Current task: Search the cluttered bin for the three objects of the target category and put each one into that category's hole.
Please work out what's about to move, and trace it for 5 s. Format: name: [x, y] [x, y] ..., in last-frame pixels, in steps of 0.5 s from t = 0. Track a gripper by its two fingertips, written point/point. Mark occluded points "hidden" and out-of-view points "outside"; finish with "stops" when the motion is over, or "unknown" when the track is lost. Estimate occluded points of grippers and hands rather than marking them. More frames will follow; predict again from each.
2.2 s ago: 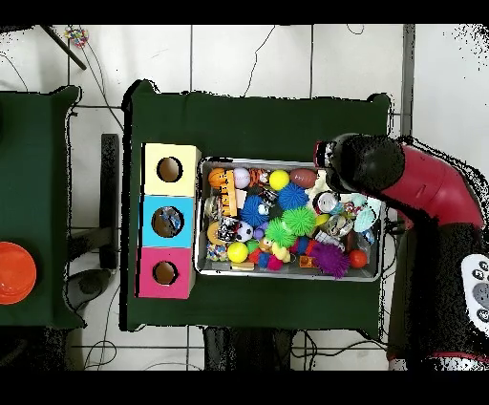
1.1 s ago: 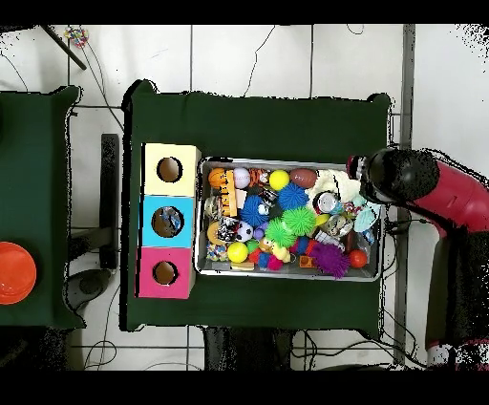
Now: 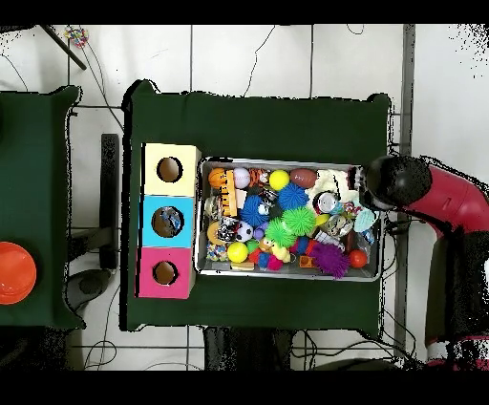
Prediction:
light blue cloth: [365, 206] [365, 206] [365, 206] [365, 206] [365, 206] [365, 206] [363, 206] [363, 206] [360, 208] [354, 211] [337, 219]
small silver-topped can: [338, 225] [338, 225] [338, 225] [336, 227] [335, 228] [336, 228] [335, 229] [334, 229] [329, 229] [322, 229] hidden
gripper: [357, 179]/[373, 179] [364, 193]/[380, 193] [363, 209]/[378, 210] [352, 222]/[366, 222] [352, 222]/[366, 221] [355, 222]/[369, 220] [356, 224]/[359, 223] [357, 224]/[357, 224] [350, 231]/[350, 231] [331, 233]/[331, 233] [291, 229]/[291, 229]

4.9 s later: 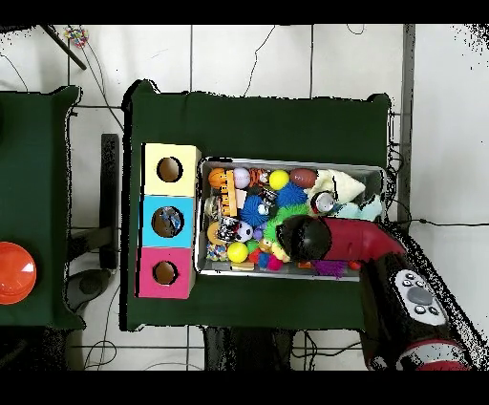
light blue cloth: [342, 218] [315, 225] [310, 227] [297, 227] [281, 225] [276, 224] [283, 225] [285, 229] [281, 232] stops
small black drink can: [228, 229] [227, 229] [227, 228] [226, 228] hidden hidden hidden [210, 247] stops
gripper: [293, 229]/[293, 229] [267, 224]/[267, 224] [263, 222]/[263, 222] [238, 219]/[238, 219] [216, 229]/[216, 229] [230, 230]/[230, 230] [235, 228]/[249, 230] [251, 243]/[265, 246] [272, 253]/[287, 258] [302, 229]/[317, 233] [337, 213]/[351, 215]

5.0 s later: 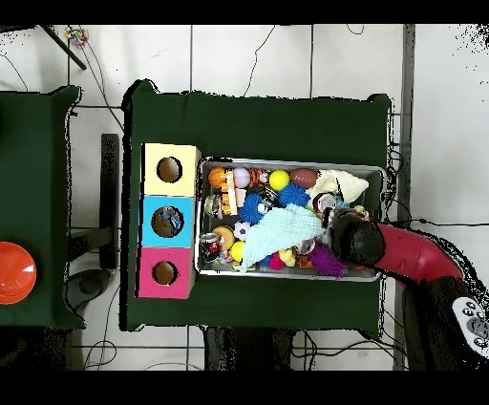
gripper: [333, 212]/[348, 215] [356, 215]/[371, 218] [369, 212]/[384, 216] [370, 217]/[384, 221] [369, 223]/[383, 227] [361, 240]/[375, 243] [350, 251]/[364, 253] [348, 248]/[361, 249] [346, 249]/[359, 250] [346, 248]/[359, 250] [347, 244]/[353, 245]

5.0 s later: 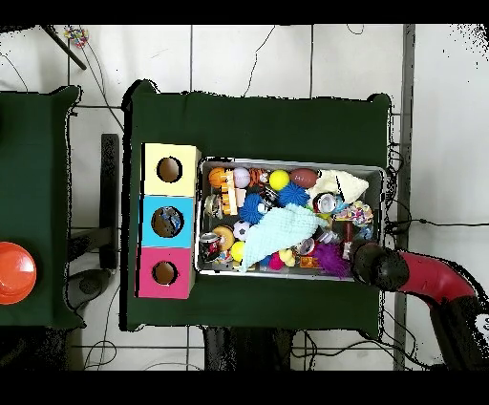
multicoloured patterned toy: [356, 214] [357, 207] [357, 206] [357, 204] stops
small cola bottle: [349, 234] [355, 225] [360, 223] [353, 219] [340, 222] [338, 223] [338, 226] [338, 228] [340, 232] stops
small clear plastic bottle: [365, 233] [367, 222] [374, 210] [369, 208] [356, 219] [353, 222] [351, 229] [352, 228] [353, 229] [356, 232] [358, 236]
gripper: [348, 245]/[353, 245] [352, 238]/[358, 238] [365, 222]/[371, 223] [357, 214]/[371, 217] [340, 216]/[353, 219] [338, 211]/[351, 215] [343, 208]/[356, 212] [344, 202]/[357, 205] [347, 196]/[361, 199] [351, 208]/[365, 211] [355, 216]/[369, 219]

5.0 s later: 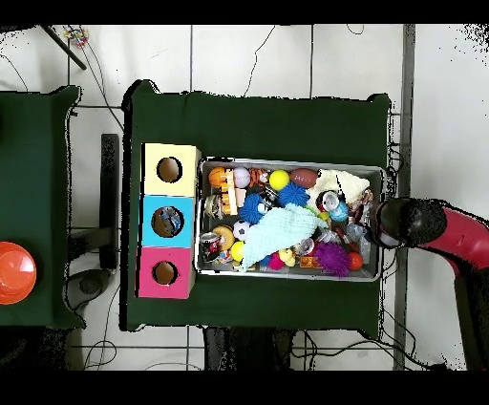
small clear plastic bottle: [358, 236] [358, 236] [358, 236] [359, 233] [359, 229] [356, 229] [356, 228] [355, 225] stops
gripper: [356, 216]/[369, 219] [359, 215]/[373, 219] [356, 221]/[369, 225] [353, 227]/[366, 230] [350, 228]/[363, 232] [348, 230]/[360, 234] [347, 229]/[360, 232] [347, 226]/[359, 228] stops

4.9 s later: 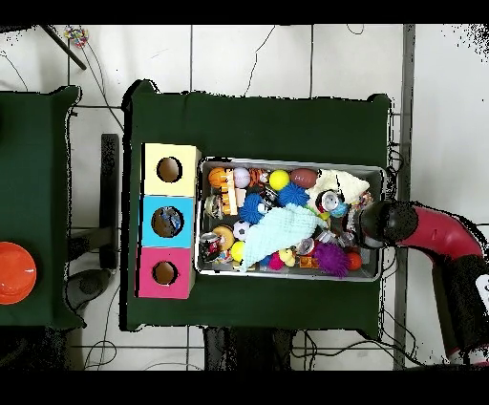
gripper: [350, 225]/[356, 226] [357, 231]/[360, 232] [370, 235]/[370, 235] [372, 232]/[372, 232] [359, 230]/[367, 232] [348, 233]/[362, 235] [339, 231]/[353, 233] [331, 230]/[344, 232] [330, 230]/[343, 232] [335, 232]/[348, 234] [348, 231]/[361, 234]

